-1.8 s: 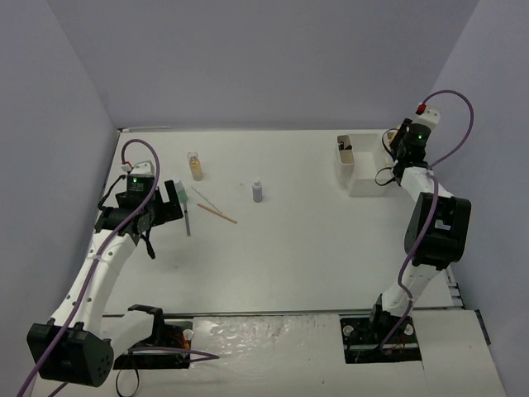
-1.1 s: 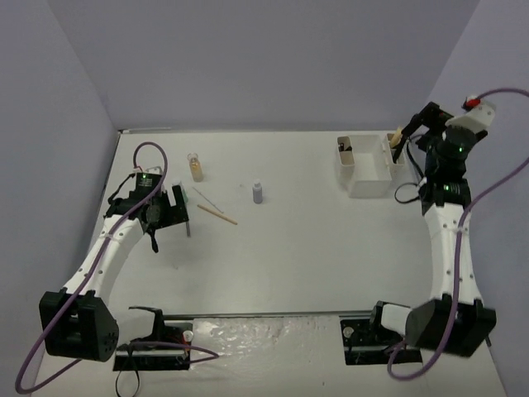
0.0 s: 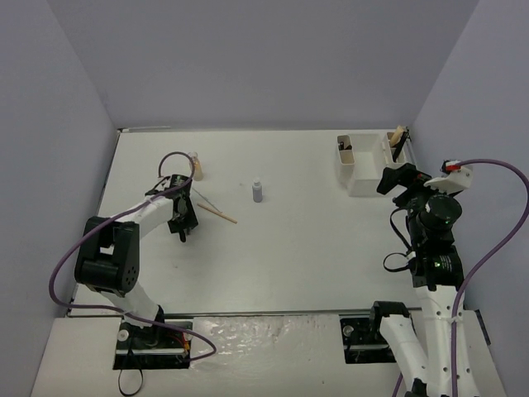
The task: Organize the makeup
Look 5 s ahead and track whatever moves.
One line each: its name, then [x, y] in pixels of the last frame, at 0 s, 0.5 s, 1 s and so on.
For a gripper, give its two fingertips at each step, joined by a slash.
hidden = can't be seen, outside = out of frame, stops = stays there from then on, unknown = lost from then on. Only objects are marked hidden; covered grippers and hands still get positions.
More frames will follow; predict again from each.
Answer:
gray makeup pencil: [187, 219] [187, 219] hidden [258, 188] [271, 183] [277, 180] [293, 175] hidden hidden hidden [343, 157]
robot's left gripper: [183, 230]/[191, 227] [190, 232]/[192, 231] [200, 233]/[202, 233] [252, 206]/[254, 207] [270, 200]/[273, 201] [271, 198]/[273, 200] [239, 194]/[268, 201] [187, 225]/[217, 218] [179, 236]/[208, 224] [182, 244]/[210, 229] [196, 235]/[221, 220]
robot's right gripper: [386, 168]/[419, 181] [387, 169]/[419, 182] [362, 168]/[393, 171] [302, 175]/[322, 167] [270, 181]/[284, 175] [271, 175]/[273, 174] [295, 163]/[297, 162] [348, 140]/[352, 140] [354, 135]/[357, 136] [344, 149]/[358, 150] [351, 138]/[379, 144]

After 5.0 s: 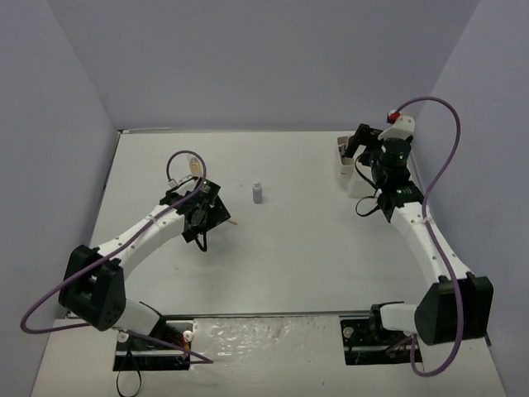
tan makeup pencil: [217, 213] [217, 213] [217, 213] [217, 213] hidden [251, 197] [269, 190] [281, 192] [293, 190] [314, 175] hidden
robot's left gripper: [198, 233]/[223, 218] [216, 222]/[233, 213] [219, 226]/[232, 218] [220, 228]/[227, 224] [214, 240]/[216, 239] [234, 231]/[236, 232] [263, 217]/[265, 218] [272, 215]/[273, 217] [257, 206]/[280, 220] [193, 206]/[224, 206] [177, 228]/[208, 224]
robot's right gripper: [352, 139]/[380, 145] [356, 164]/[386, 169] [352, 169]/[382, 173] [353, 169]/[383, 173] [352, 171]/[382, 174] [312, 186]/[335, 179] [281, 194]/[298, 186] [284, 181]/[289, 179] [291, 178]/[292, 177] [340, 146]/[343, 146] [353, 125]/[356, 125]

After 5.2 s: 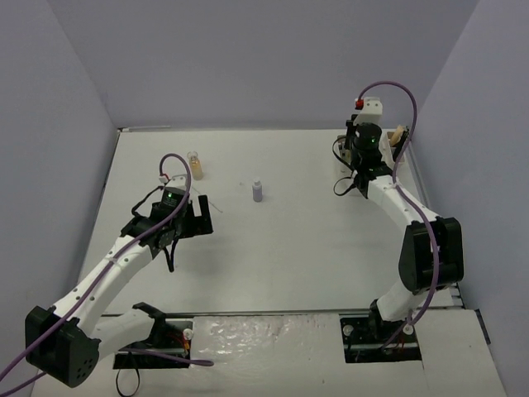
thin white makeup pencil: [207, 199] [207, 199] [207, 199] hidden hidden hidden hidden hidden [261, 190] [281, 193] [286, 192]
robot's left gripper: [178, 229]/[209, 224] [179, 230]/[209, 224] [184, 225]/[212, 212] [200, 207]/[221, 195] [209, 212]/[219, 206] [209, 211]/[216, 207] [212, 210]/[213, 209] [216, 227]/[217, 227] [253, 211]/[255, 212] [269, 212]/[270, 213] [269, 213]/[272, 215]
robot's right gripper: [355, 128]/[358, 128] [354, 141]/[359, 142] [352, 138]/[381, 143] [360, 167]/[392, 174] [356, 173]/[388, 179] [355, 174]/[388, 180] [355, 174]/[388, 180] [341, 179]/[372, 179] [291, 191]/[311, 182] [269, 195]/[285, 187] [275, 188]/[277, 187]

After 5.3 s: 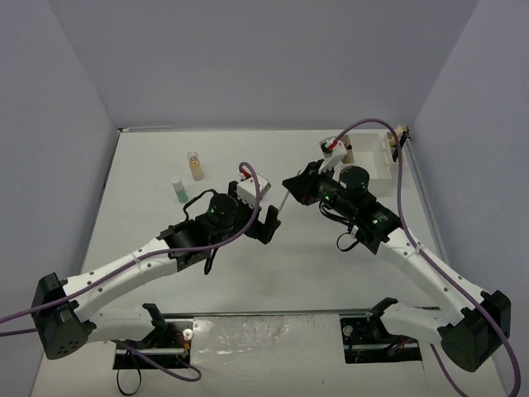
thin white makeup pencil: [288, 191] hidden hidden hidden hidden [345, 153] stops
lavender bottle: hidden hidden [257, 190] [257, 190] [257, 190] [257, 190] [257, 190] [257, 190] [257, 190] hidden [363, 141]
robot's left gripper: [254, 204]/[278, 220] [172, 191]/[204, 190] [157, 206]/[190, 204] [156, 209]/[189, 207] [156, 209]/[189, 207] [154, 209]/[187, 207] stops
robot's right gripper: [284, 181]/[286, 180] [342, 140]/[345, 140] [351, 131]/[353, 131] [348, 145]/[350, 145] [338, 139]/[363, 140] [268, 159]/[296, 149] [249, 192]/[270, 181] [250, 188]/[262, 182] [260, 184]/[267, 181] [361, 118]/[370, 118] [364, 135]/[372, 136]

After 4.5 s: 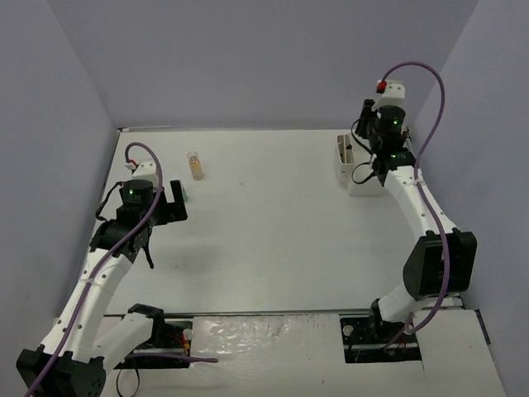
robot's left gripper: [150, 209]/[183, 205] [152, 211]/[185, 207] [152, 211]/[185, 208] [153, 212]/[185, 208] [153, 212]/[185, 208] [154, 212]/[186, 208] [154, 212]/[186, 208] [149, 208]/[181, 202] [160, 196]/[188, 190] [175, 190]/[188, 188] [199, 188]/[207, 188]
robot's right gripper: [361, 118]/[370, 118] [364, 135]/[372, 136] [360, 145]/[367, 145] [360, 137]/[367, 138] [358, 144]/[365, 144] [356, 141]/[372, 142] [362, 124]/[381, 124] [317, 151]/[343, 145] [325, 175]/[355, 166] [325, 183]/[353, 174] [326, 185]/[355, 175]

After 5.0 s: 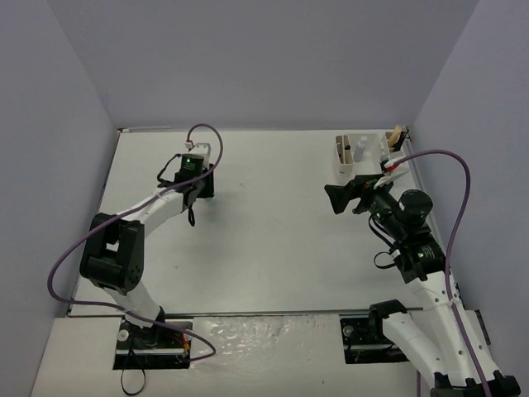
robot's left gripper: [204, 188]/[212, 188] [283, 195]/[290, 199] [290, 206]/[299, 210] [276, 194]/[299, 203] [194, 164]/[222, 163] [144, 203]/[175, 198] stops
robot's right gripper: [326, 185]/[355, 176] [333, 189]/[363, 181] [334, 191]/[365, 183] [332, 191]/[362, 184] [309, 188]/[336, 181] [284, 212]/[308, 202] [284, 209]/[301, 203] [289, 206]/[297, 203] [351, 142]/[361, 142] [368, 145]/[377, 146] [362, 151]/[370, 151]

